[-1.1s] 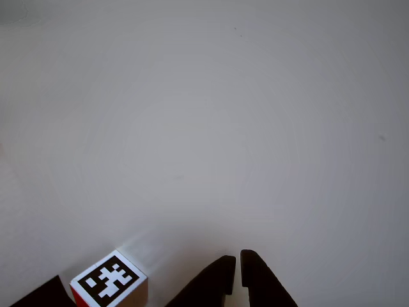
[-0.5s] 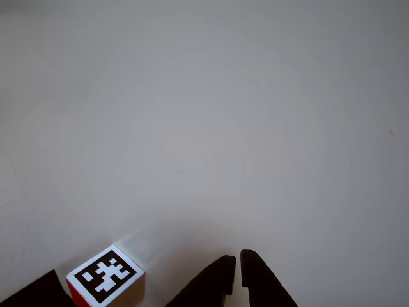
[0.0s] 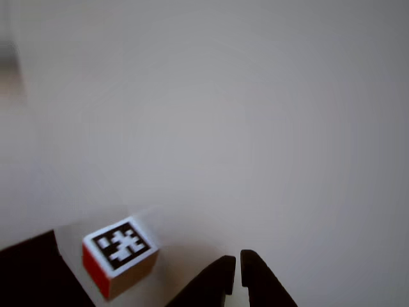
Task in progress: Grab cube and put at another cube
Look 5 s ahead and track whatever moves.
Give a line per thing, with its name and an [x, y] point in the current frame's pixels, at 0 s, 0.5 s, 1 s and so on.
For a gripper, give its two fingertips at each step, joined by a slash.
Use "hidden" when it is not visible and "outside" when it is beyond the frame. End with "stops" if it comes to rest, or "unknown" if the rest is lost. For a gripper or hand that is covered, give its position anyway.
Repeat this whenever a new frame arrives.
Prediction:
wooden cube with green face: hidden [156, 260] [126, 221] [135, 241] [156, 249] [172, 264] [180, 267] stops
black robot gripper: [231, 257]/[245, 251] [196, 250]/[246, 249] [133, 246]/[247, 248] [102, 248]/[247, 247] [89, 251]/[247, 247] [103, 248]/[248, 247] [112, 248]/[249, 247] stops

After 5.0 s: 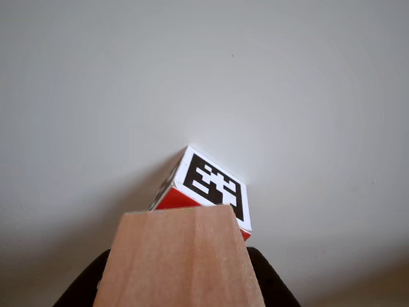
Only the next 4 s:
wooden cube with green face: [180, 267] [178, 264] [177, 248] [174, 180] [241, 151] [280, 174] [214, 215] [109, 257] [26, 291]
black robot gripper: [112, 249]/[249, 248] [110, 248]/[249, 246] [94, 252]/[248, 246] [27, 280]/[248, 247] [28, 274]/[247, 247] [157, 259]/[246, 249] [231, 257]/[245, 251] stops

